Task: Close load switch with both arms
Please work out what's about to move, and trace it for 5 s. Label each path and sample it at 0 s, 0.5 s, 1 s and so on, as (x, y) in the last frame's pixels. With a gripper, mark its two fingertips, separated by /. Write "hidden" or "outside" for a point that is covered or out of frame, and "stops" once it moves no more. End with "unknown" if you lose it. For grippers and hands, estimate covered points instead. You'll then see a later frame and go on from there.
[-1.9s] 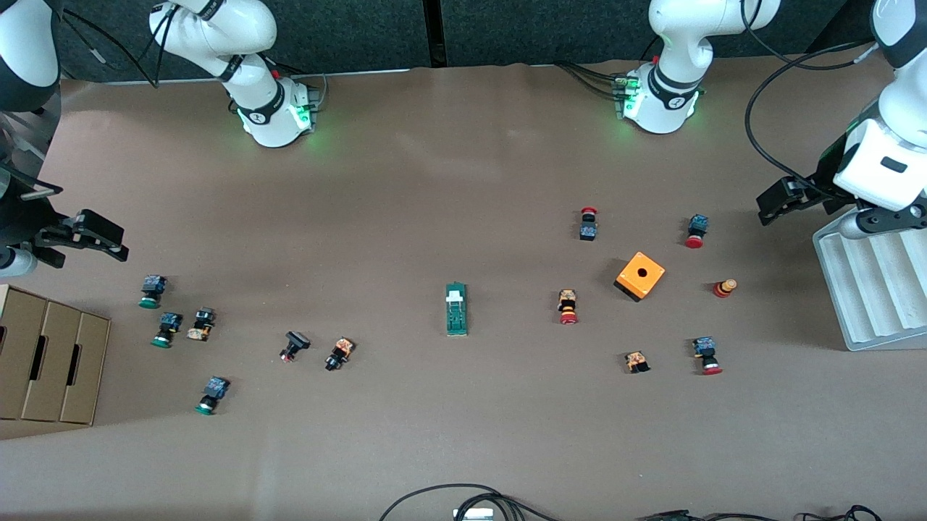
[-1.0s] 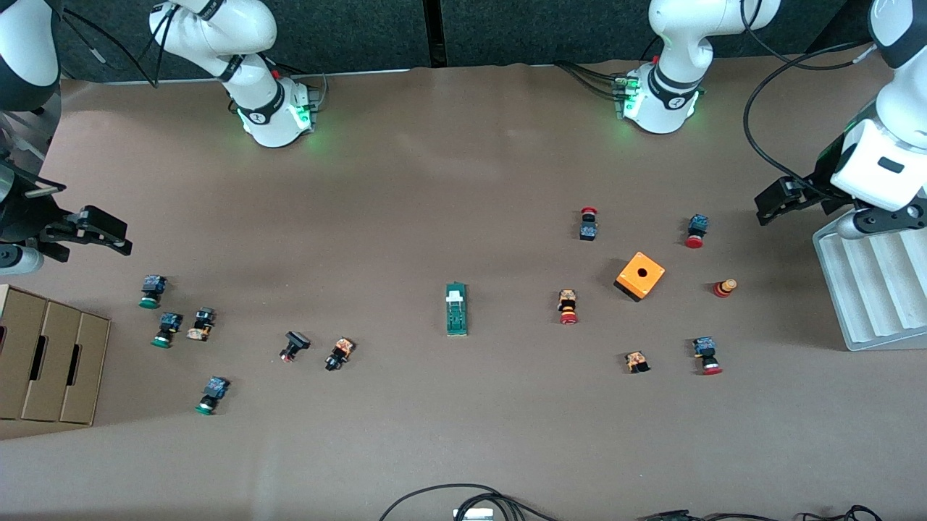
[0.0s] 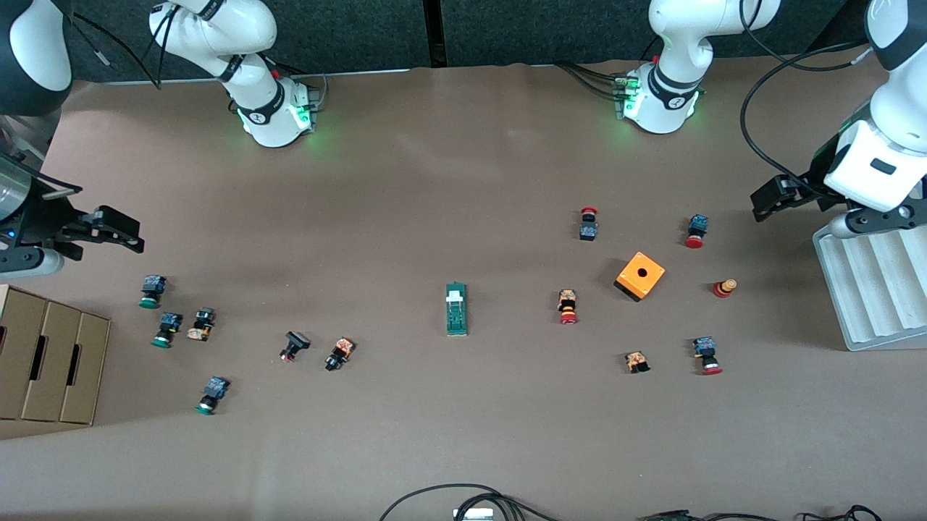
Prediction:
robot's left gripper: (759, 217)/(818, 207) (756, 216)/(814, 207) (756, 218)/(814, 208) (745, 217)/(804, 209) (653, 229)/(710, 229) (556, 278)/(607, 274) (467, 292)/(512, 287) (432, 285)/(473, 282) (436, 295)/(474, 293) stops
robot's right gripper: (83, 255)/(140, 248) (84, 256)/(140, 249) (84, 256)/(140, 250) (91, 258)/(147, 251) (120, 266)/(170, 258) (130, 271)/(179, 261) (141, 270)/(190, 259) (148, 272)/(197, 256) (160, 273)/(208, 254) (174, 273)/(221, 251) (172, 275)/(219, 251)

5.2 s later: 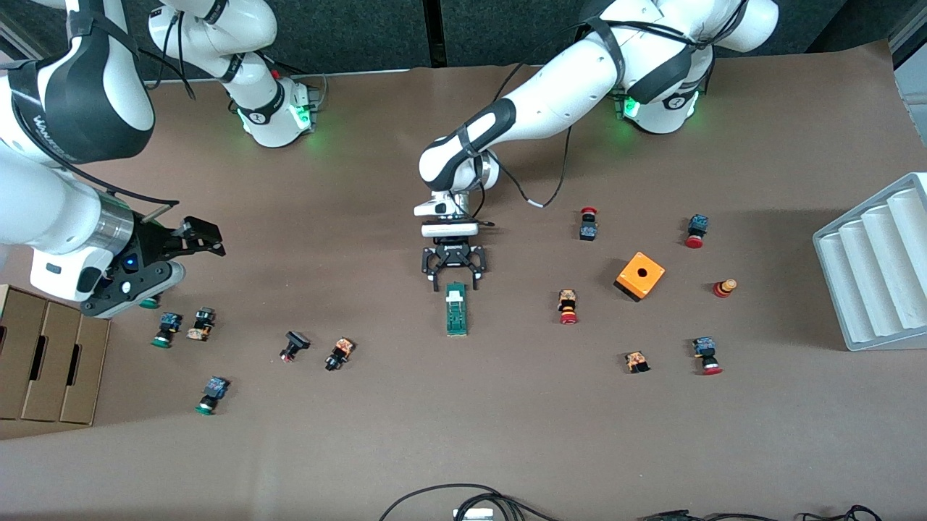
robot's right gripper: (174, 276)/(221, 252) (185, 277)/(229, 249) (219, 277)/(259, 246) (263, 289)/(299, 255) (282, 295)/(312, 258) (283, 301)/(313, 262) (292, 315)/(317, 273) (340, 322)/(360, 280) (374, 321)/(389, 280) (396, 321)/(407, 281) (410, 316)/(419, 277)

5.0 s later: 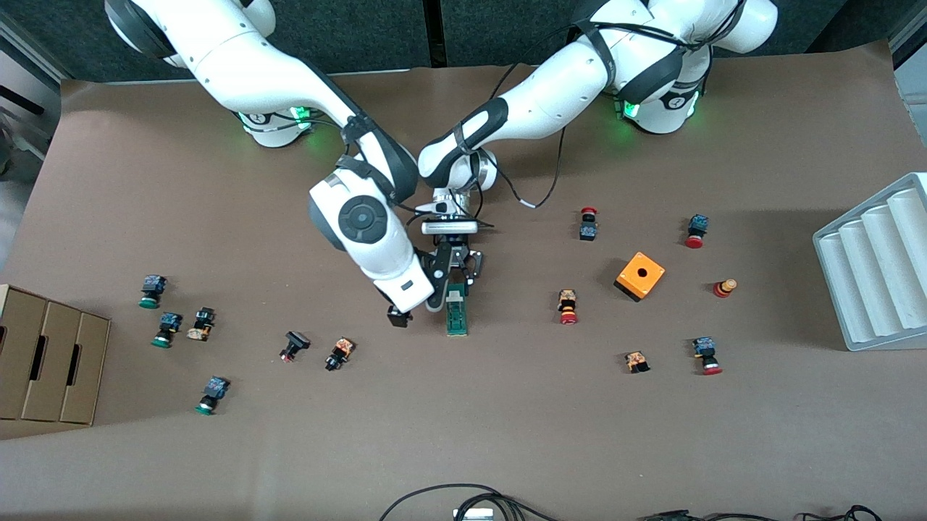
robot's right gripper: (409, 316)/(417, 277) (428, 313)/(436, 276) (437, 313)/(444, 277) (440, 316)/(447, 281) (443, 316)/(450, 282) (444, 318)/(451, 283) (446, 319)/(453, 285) (446, 320)/(454, 286) (447, 321)/(453, 293) stops

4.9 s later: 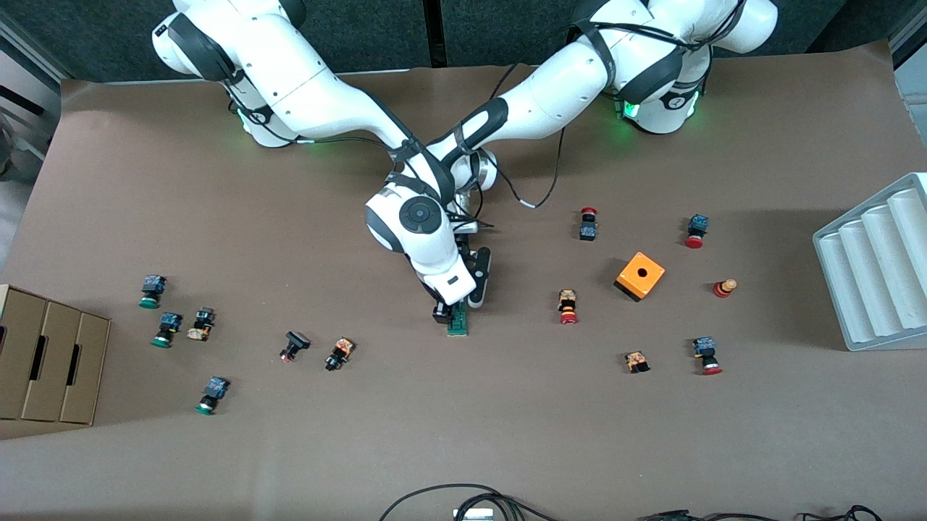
robot's right gripper: (450, 317)/(455, 294) (452, 316)/(456, 294) (453, 316)/(457, 299) (452, 320)/(456, 303) (452, 320)/(455, 306) (452, 320)/(455, 307) (452, 319)/(454, 308) (449, 324)/(452, 312) stops

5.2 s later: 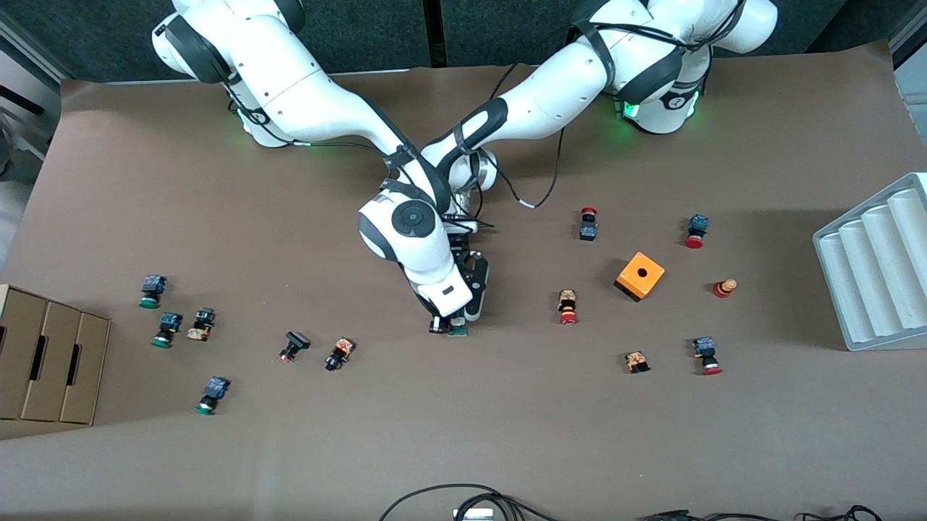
robot's left gripper: (442, 298)/(466, 297) (442, 298)/(466, 297) (442, 298)/(466, 297) (442, 298)/(466, 297) (442, 298)/(466, 297) (442, 298)/(466, 297) (442, 297)/(466, 297) (436, 295)/(473, 294) (434, 291)/(470, 287) (433, 276)/(470, 270) (436, 264)/(472, 257)
robot's right gripper: (449, 329)/(451, 318) (449, 331)/(452, 320) (450, 333)/(452, 322) (450, 335)/(453, 324) (450, 337)/(453, 324) (450, 347)/(458, 317) (438, 338)/(449, 300) (418, 318)/(436, 277) (352, 313)/(382, 270) (274, 327)/(314, 285) (185, 306)/(232, 283)

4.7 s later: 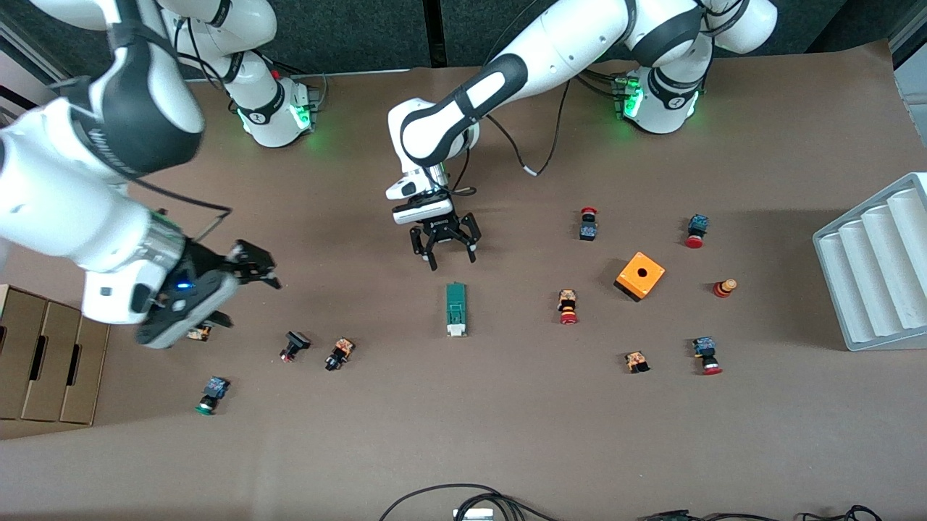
robot's left gripper: (437, 271)/(473, 264) (441, 259)/(477, 254) (483, 260)/(529, 260) (542, 264)/(594, 265) (542, 264)/(594, 265) (542, 264)/(594, 265) (551, 265)/(603, 266) (595, 248)/(650, 252) (655, 232)/(715, 236) (764, 225)/(827, 222) (793, 222)/(853, 220)
robot's right gripper: (232, 321)/(276, 286) (142, 294)/(192, 280) (100, 283)/(152, 274) (73, 279)/(129, 272) (102, 281)/(158, 270) (87, 276)/(144, 266) (78, 276)/(134, 267) stops

